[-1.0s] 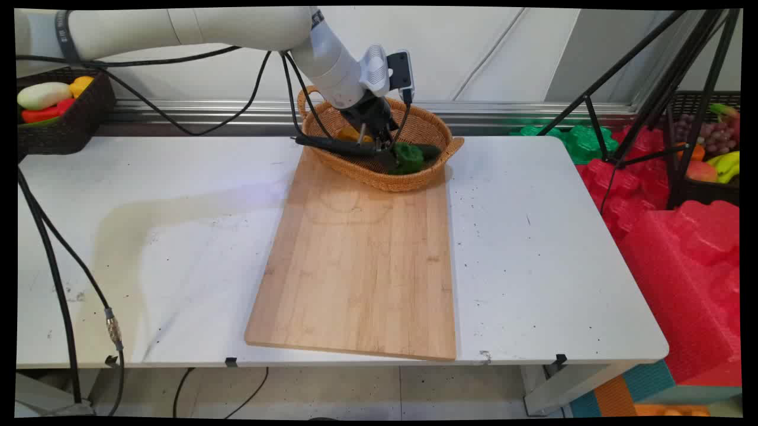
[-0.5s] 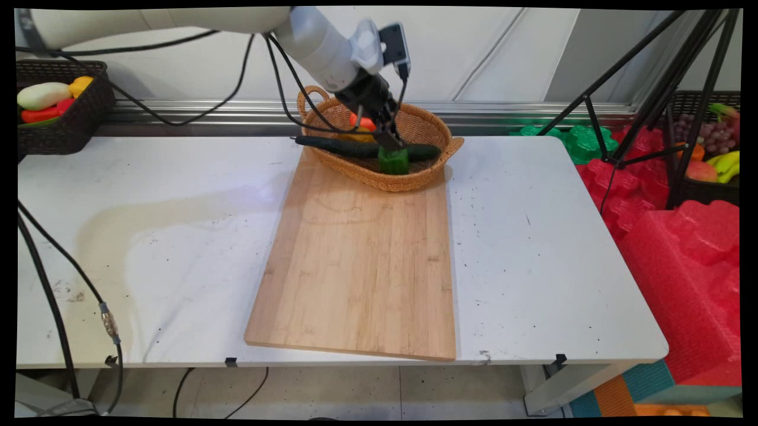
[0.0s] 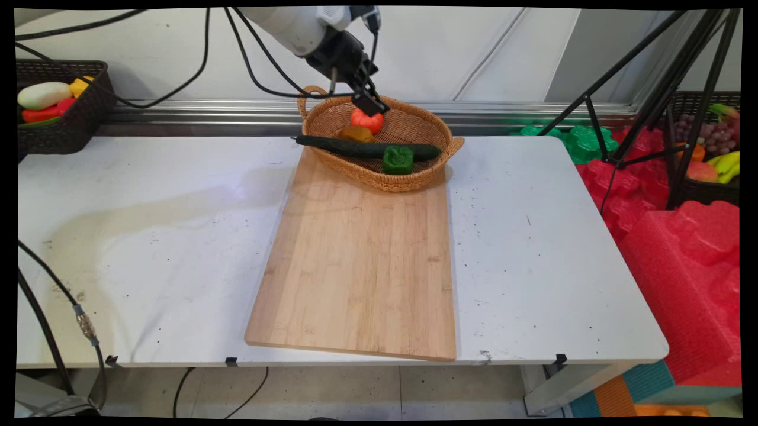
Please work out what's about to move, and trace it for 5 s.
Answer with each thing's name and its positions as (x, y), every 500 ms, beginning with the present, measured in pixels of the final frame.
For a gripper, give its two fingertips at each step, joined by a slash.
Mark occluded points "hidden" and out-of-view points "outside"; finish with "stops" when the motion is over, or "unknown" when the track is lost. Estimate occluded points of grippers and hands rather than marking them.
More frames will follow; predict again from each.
yellow bell pepper: (354, 137) (354, 137) (354, 137) (354, 137) (354, 137) (354, 137) (354, 137) (352, 135) (348, 128) (344, 123) (341, 120)
black robot gripper: (373, 115)/(385, 109) (359, 113)/(369, 108) (368, 126)/(362, 119) (373, 132)/(359, 124) (374, 134)/(358, 125) (373, 137)/(356, 128) (372, 140)/(354, 130) (369, 141)/(353, 130) (367, 134)/(351, 122) (364, 128)/(348, 116) (362, 123)/(345, 111)

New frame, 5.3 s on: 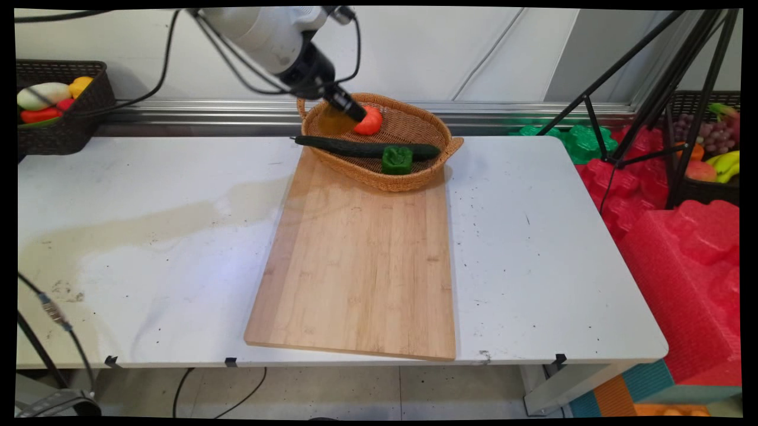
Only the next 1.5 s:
yellow bell pepper: (339, 118) (309, 174) (306, 206) (316, 221)
black robot gripper: (360, 120)/(343, 108) (332, 176)/(314, 163) (327, 212)/(311, 196) (336, 228)/(321, 213)

